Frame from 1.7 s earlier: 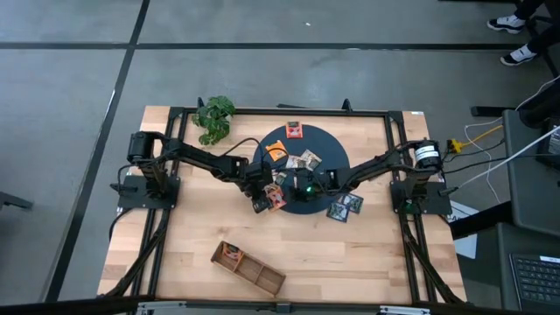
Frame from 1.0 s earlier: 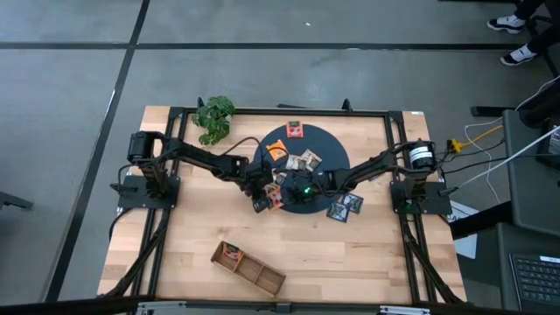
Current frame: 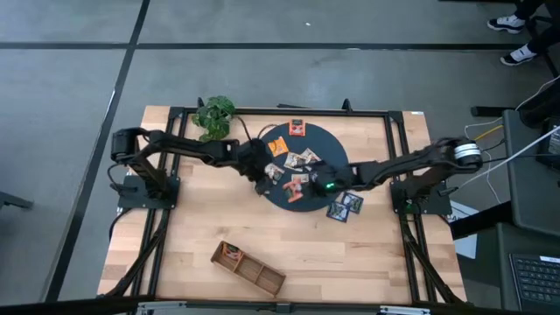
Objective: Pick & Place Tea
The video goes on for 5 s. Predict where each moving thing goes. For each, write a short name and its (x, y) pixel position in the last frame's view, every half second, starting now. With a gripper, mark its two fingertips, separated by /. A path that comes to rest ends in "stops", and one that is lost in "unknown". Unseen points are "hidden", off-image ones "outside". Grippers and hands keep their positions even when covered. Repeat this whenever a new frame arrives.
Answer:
orange tea packet: (293, 190) (295, 173) (296, 157) (297, 140) (296, 144) (294, 148) (287, 167) (272, 195) (251, 220) (234, 246) (229, 254)
robot's left gripper: (274, 182)/(276, 185) (288, 156)/(290, 157) (288, 146)/(289, 147) (291, 144)/(292, 146) (292, 142)/(292, 142) (292, 143)/(292, 143) (286, 165)/(286, 165) (270, 191)/(270, 191) (250, 215)/(250, 215) (229, 246)/(229, 247) (224, 251)/(224, 251)
robot's right gripper: (302, 191)/(303, 191) (307, 166)/(307, 166) (306, 154)/(307, 154) (302, 148)/(302, 148) (301, 149)/(301, 149) (298, 155)/(300, 155) (299, 182)/(302, 181) (301, 198)/(304, 198) (305, 214)/(307, 214) (306, 220)/(309, 218) (307, 218)/(310, 217)

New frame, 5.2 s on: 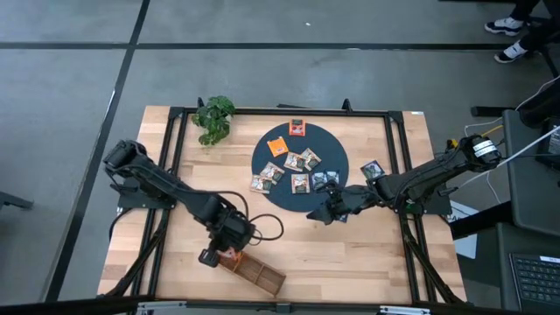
orange tea packet: (277, 146) (277, 146) (277, 146) (277, 146) (277, 146) (277, 146) (277, 146) (279, 146) (281, 155) (283, 168) (281, 167)
orange tea packet: (297, 128) (297, 128) (297, 128) (297, 128) (297, 128) (297, 128) (297, 128) (298, 128) (299, 134) (301, 146) (297, 144)
round dark placemat: (300, 167) (300, 167) (300, 167) (300, 167) (300, 167) (300, 167) (300, 167) (301, 167) (305, 175) (307, 189) (304, 187)
beige tea packet: (261, 185) (261, 185) (261, 185) (261, 185) (261, 185) (261, 185) (261, 185) (262, 184) (266, 194) (267, 208) (266, 207)
beige tea packet: (272, 173) (272, 173) (272, 173) (272, 173) (272, 173) (272, 173) (272, 173) (273, 173) (277, 183) (279, 196) (276, 195)
beige tea packet: (295, 162) (295, 162) (295, 162) (295, 162) (295, 162) (295, 162) (295, 162) (296, 162) (298, 170) (301, 185) (299, 185)
beige tea packet: (310, 159) (310, 159) (310, 159) (310, 159) (310, 159) (310, 159) (310, 159) (310, 159) (313, 167) (316, 181) (311, 179)
beige tea packet: (300, 184) (300, 184) (300, 184) (300, 184) (300, 184) (300, 184) (300, 184) (301, 184) (306, 192) (308, 206) (305, 205)
dark blue tea packet: (319, 181) (319, 181) (319, 181) (319, 181) (319, 181) hidden (319, 181) (320, 181) (325, 188) (327, 203) (323, 199)
dark blue tea packet: (332, 179) (332, 179) (332, 179) (332, 179) (332, 179) hidden (332, 179) (333, 179) (337, 187) (340, 201) (337, 197)
dark blue tea packet: (338, 212) (338, 212) (338, 212) (338, 212) (338, 212) (338, 212) (338, 212) (338, 212) (339, 215) (344, 230) (344, 229)
dark blue tea packet: hidden hidden hidden hidden hidden (352, 202) (352, 202) (352, 202) (356, 207) (364, 214) (364, 214)
robot's left gripper: (226, 248)/(226, 248) (229, 247)/(229, 248) (230, 244)/(228, 247) (235, 238)/(231, 244) (261, 190)/(261, 195) (270, 148)/(272, 152) (275, 143)/(276, 145) (273, 154)/(273, 154) (275, 167)/(275, 167) (277, 176)/(277, 176) (277, 175)/(277, 175)
robot's right gripper: (307, 217)/(310, 215) (308, 217)/(311, 215) (309, 217)/(311, 215) (309, 217)/(311, 215) (308, 207)/(312, 204) (305, 176)/(309, 174) (300, 162)/(303, 161) (301, 163)/(304, 162) (297, 166)/(301, 166) (295, 173)/(303, 173) (285, 171)/(292, 171)

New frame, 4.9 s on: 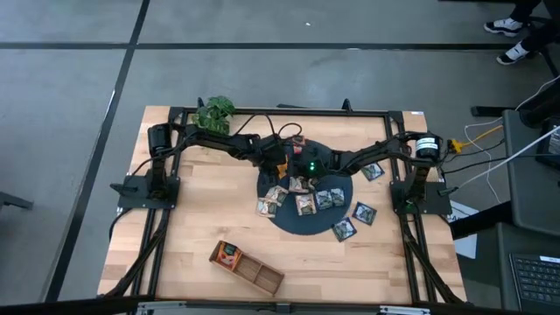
orange tea packet: (281, 167) (280, 167) (279, 168) (278, 168) (277, 169) (277, 168) (277, 168) (277, 168) (277, 168) (281, 152) (286, 137)
beige tea packet: (266, 207) (266, 207) (265, 208) (264, 209) (263, 209) (263, 209) (262, 208) (261, 208) (260, 208) (257, 207) (254, 206)
beige tea packet: (277, 195) (276, 195) (275, 196) (274, 196) (273, 197) (273, 197) (272, 196) (271, 196) (270, 196) (266, 194) (263, 193)
beige tea packet: (312, 179) (311, 179) (311, 179) (311, 180) (312, 181) (312, 181) (307, 181) (307, 181) (306, 180) (303, 178) (301, 177)
dark blue tea packet: (324, 199) (322, 199) (322, 200) (322, 201) (322, 201) (323, 201) (320, 201) (320, 200) (319, 199) (316, 199) (312, 198)
robot's left gripper: (277, 175)/(277, 175) (276, 175)/(276, 175) (271, 176)/(271, 176) (270, 176)/(270, 176) (270, 176)/(270, 176) (271, 176)/(271, 176) (272, 176)/(272, 176) (271, 175)/(271, 175) (268, 172)/(268, 172) (259, 155)/(262, 156) (271, 139)/(275, 133)
robot's right gripper: (286, 172)/(294, 172) (285, 172)/(292, 173) (287, 173)/(293, 174) (286, 171)/(293, 172) (285, 170)/(292, 170) (286, 168)/(292, 169) (281, 170)/(288, 171) (283, 170)/(288, 170) (284, 171)/(284, 171) (290, 161)/(290, 161) (297, 134)/(297, 134)

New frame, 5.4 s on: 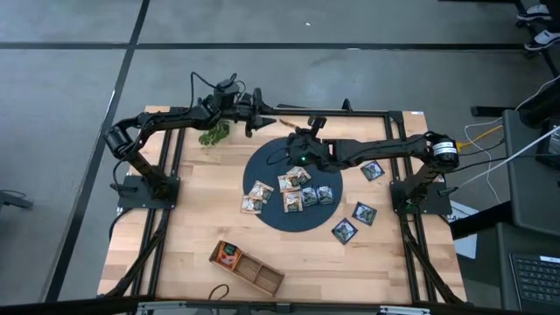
orange tea packet: (290, 124) (289, 122) (288, 121) (286, 122) (283, 136) (276, 170) (252, 212) (228, 245) (224, 255) stops
robot's left gripper: (277, 120)/(279, 112) (281, 126)/(284, 118) (284, 120)/(284, 119) (283, 120)/(284, 120) (279, 136)/(279, 136) (274, 169)/(274, 169) (246, 213)/(246, 213) (225, 242)/(225, 242) (221, 250)/(221, 250) (225, 247)/(225, 247) (225, 245)/(224, 248)
robot's right gripper: (298, 129)/(298, 129) (294, 124)/(295, 124) (295, 124)/(295, 124) (287, 136)/(290, 131) (286, 156)/(294, 150) (299, 185)/(305, 179) (312, 205)/(318, 198) (311, 213)/(318, 207) (307, 216)/(314, 210) stops

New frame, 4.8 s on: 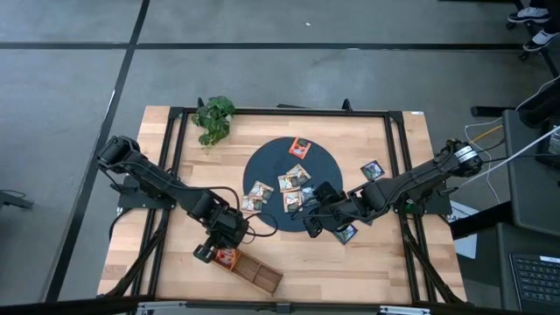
orange tea packet: (299, 148) (299, 148) (299, 148) (299, 148) (299, 148) (299, 148) (299, 152) (300, 155) (301, 156) (301, 159) (301, 160)
round dark placemat: (293, 184) (293, 184) (293, 184) (293, 184) (293, 184) (293, 184) (293, 190) (293, 194) (294, 195) (293, 199) (295, 200)
beige tea packet: (252, 205) (252, 205) (252, 205) (252, 205) (252, 205) (252, 205) (251, 209) (251, 212) (250, 213) (248, 215) (249, 220)
beige tea packet: (261, 192) (261, 192) (261, 192) (261, 192) (261, 192) (261, 192) (261, 196) (261, 200) (261, 201) (260, 204) (263, 208)
beige tea packet: (289, 183) (289, 183) (289, 183) (289, 183) (289, 183) (289, 183) (289, 188) (289, 191) (289, 193) (289, 196) (291, 198)
beige tea packet: (298, 175) (298, 175) (298, 175) (298, 175) (298, 175) (298, 175) (299, 180) (299, 184) (300, 185) stops
beige tea packet: (292, 202) (292, 202) (292, 202) (292, 202) (292, 202) (292, 202) (292, 207) (292, 211) (292, 212) (291, 215) (295, 216)
dark blue tea packet: (309, 197) (309, 197) (309, 197) hidden (309, 197) (309, 197) (309, 202) (309, 205) (309, 207) (308, 211) (311, 211)
dark blue tea packet: hidden hidden hidden hidden (325, 194) (325, 194) (325, 200) (326, 205) (326, 206) stops
robot's left gripper: (225, 246)/(225, 247) (227, 243)/(223, 247) (252, 200)/(252, 205) (280, 168)/(281, 170) (294, 148)/(295, 148) (297, 153)/(297, 153) (293, 163)/(293, 163) (299, 146)/(299, 146) (298, 158)/(298, 158) (296, 167)/(296, 167) (296, 168)/(296, 168)
robot's right gripper: (305, 218)/(312, 212) (305, 218)/(312, 212) (312, 207)/(319, 202) (304, 186)/(311, 183) (308, 157)/(316, 156) (311, 150)/(318, 149) (312, 150)/(318, 149) (313, 152)/(319, 151) (313, 152)/(320, 151) (314, 158)/(320, 159) (309, 157)/(314, 158)

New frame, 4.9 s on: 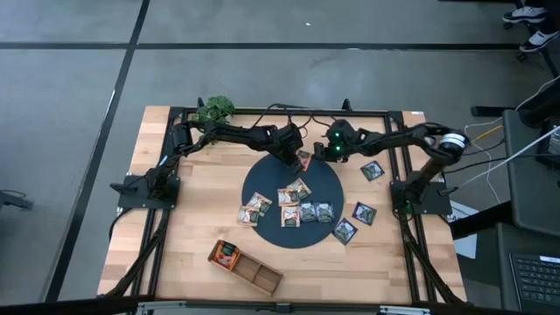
round dark placemat: (292, 199) (307, 201) stops
beige tea packet: (248, 216) (255, 234) stops
beige tea packet: (259, 205) (278, 220) stops
beige tea packet: (288, 197) (303, 200) stops
beige tea packet: (291, 216) (312, 218) stops
dark blue tea packet: (307, 212) (326, 207) stops
dark blue tea packet: (324, 212) (340, 200) stops
dark blue tea packet: (345, 231) (361, 234) stops
dark blue tea packet: (364, 214) (376, 206) stops
robot's left gripper: (296, 168)/(296, 168) (296, 169)/(296, 169) (295, 168)/(295, 168) (295, 169)/(295, 169) (295, 169)/(295, 169) (295, 169)/(295, 169) (293, 160)/(293, 161) (291, 146)/(293, 149) (294, 139)/(296, 145) (292, 146)/(293, 151) (293, 148)/(293, 148)
robot's right gripper: (312, 158)/(318, 159) (304, 156)/(309, 157) (306, 157)/(306, 157) (306, 157)/(306, 157) (304, 155)/(306, 155) (305, 155)/(305, 155) (304, 150)/(305, 150) (306, 147)/(306, 147) (302, 145)/(302, 145) stops

